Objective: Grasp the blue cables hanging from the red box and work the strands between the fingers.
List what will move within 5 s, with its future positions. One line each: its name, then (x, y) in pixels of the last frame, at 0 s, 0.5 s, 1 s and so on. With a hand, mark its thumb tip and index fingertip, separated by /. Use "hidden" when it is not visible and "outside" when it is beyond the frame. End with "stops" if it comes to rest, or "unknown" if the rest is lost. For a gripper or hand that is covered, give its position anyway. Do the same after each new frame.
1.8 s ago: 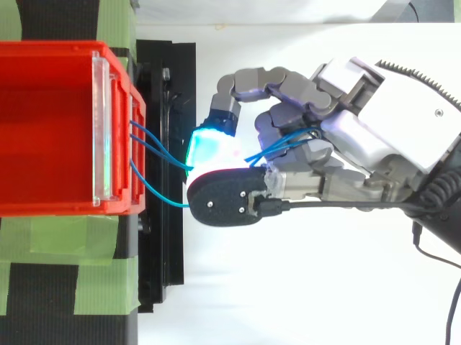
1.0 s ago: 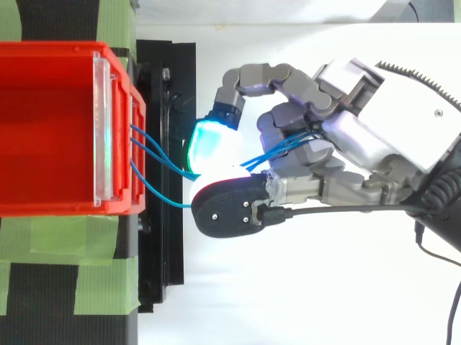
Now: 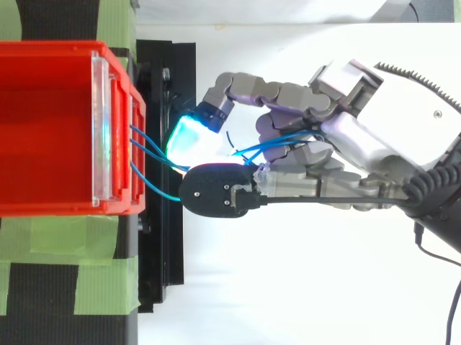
blue cables: (212, 165) (213, 169) (213, 173) (213, 176) (213, 178) (213, 172) (212, 176) (212, 183) (212, 190) (212, 188) (212, 185)
five-fingered robot hand: (182, 183)/(181, 166) (183, 189)/(189, 170) (184, 194)/(197, 175) (186, 197)/(197, 179) (187, 200)/(196, 184) (183, 190)/(194, 176) (184, 195)/(196, 181) (185, 205)/(200, 189) (187, 216)/(203, 197) (188, 212)/(200, 192) (187, 209)/(196, 188)

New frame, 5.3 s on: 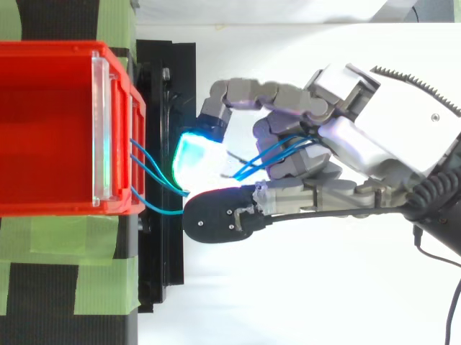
blue cables: (212, 185) (214, 181) (215, 190) (215, 185) (215, 184) (214, 186) (213, 184) (214, 183) (214, 186) (214, 190) (214, 195)
five-fingered robot hand: (185, 210)/(193, 190) (194, 190)/(179, 178) (191, 215)/(204, 201) (194, 207)/(200, 199) (187, 205)/(200, 196) (183, 209)/(200, 200) (178, 208)/(196, 200) (174, 203)/(195, 199) (174, 205)/(198, 203) (175, 211)/(203, 208) (176, 216)/(207, 214)

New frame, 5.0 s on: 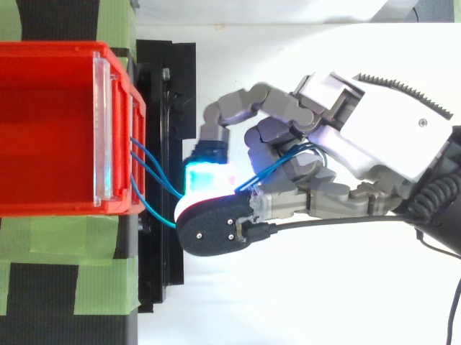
blue cables: (214, 195) (214, 194) (213, 192) (214, 194) (214, 203) (214, 207) (213, 205) (214, 229) stops
five-fingered robot hand: (176, 216)/(207, 214) (177, 215)/(193, 204) (179, 215)/(181, 195) (185, 231)/(181, 189) (182, 240)/(197, 213) (178, 239)/(196, 221) (175, 233)/(189, 218) (191, 259)/(208, 243) (179, 262)/(208, 248) stops

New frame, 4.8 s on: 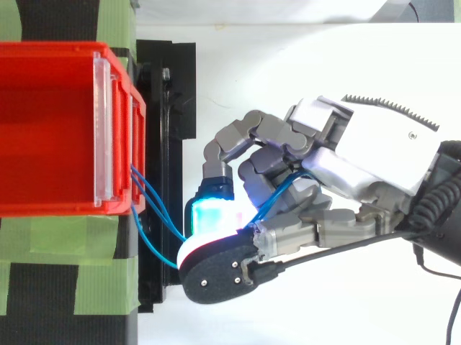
blue cables: (214, 232) (213, 230) (212, 228) (211, 226) (212, 231) (212, 236) (212, 233) (211, 231) (212, 236) (209, 222) (209, 225)
five-fingered robot hand: (179, 265)/(214, 250) (180, 262)/(203, 247) (180, 259)/(193, 243) (181, 255)/(182, 240) (184, 263)/(193, 245) (188, 271)/(205, 249) (183, 267)/(202, 247) (179, 262)/(200, 244) (188, 267)/(200, 251) (174, 245)/(170, 234) (182, 257)/(169, 226)

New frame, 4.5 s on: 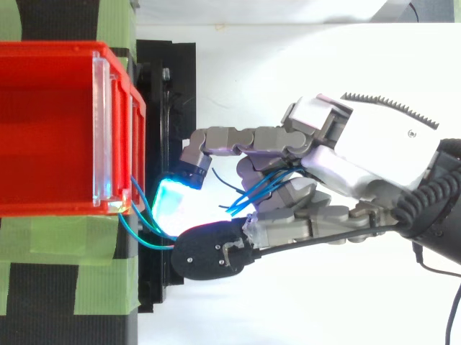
blue cables: (209, 222) (209, 225) (210, 228) (210, 229) (210, 226) (210, 230) (211, 236) (209, 235) (208, 233) (207, 230) (208, 225)
five-fingered robot hand: (174, 245)/(170, 234) (182, 257)/(169, 226) (190, 269)/(167, 217) (193, 273)/(169, 214) (180, 251)/(183, 230) (184, 261)/(195, 242) (188, 278)/(199, 248) (186, 272)/(199, 247) (183, 266)/(198, 247) (181, 262)/(200, 246) (182, 269)/(202, 240)

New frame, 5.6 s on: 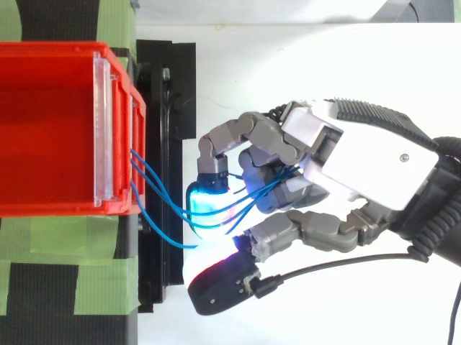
blue cables: (210, 219) (210, 212) (209, 205) (208, 200) (207, 196) (207, 182) (207, 180) (206, 172) (205, 161) (203, 154) (203, 151)
five-fingered robot hand: (186, 281)/(212, 241) (178, 266)/(205, 236) (171, 251)/(198, 230) (168, 247)/(194, 227) (168, 245)/(194, 222) (164, 221)/(197, 203) (161, 215)/(197, 202) (152, 209)/(188, 194) (143, 198)/(177, 181) (136, 181)/(158, 169) (133, 176)/(158, 165)

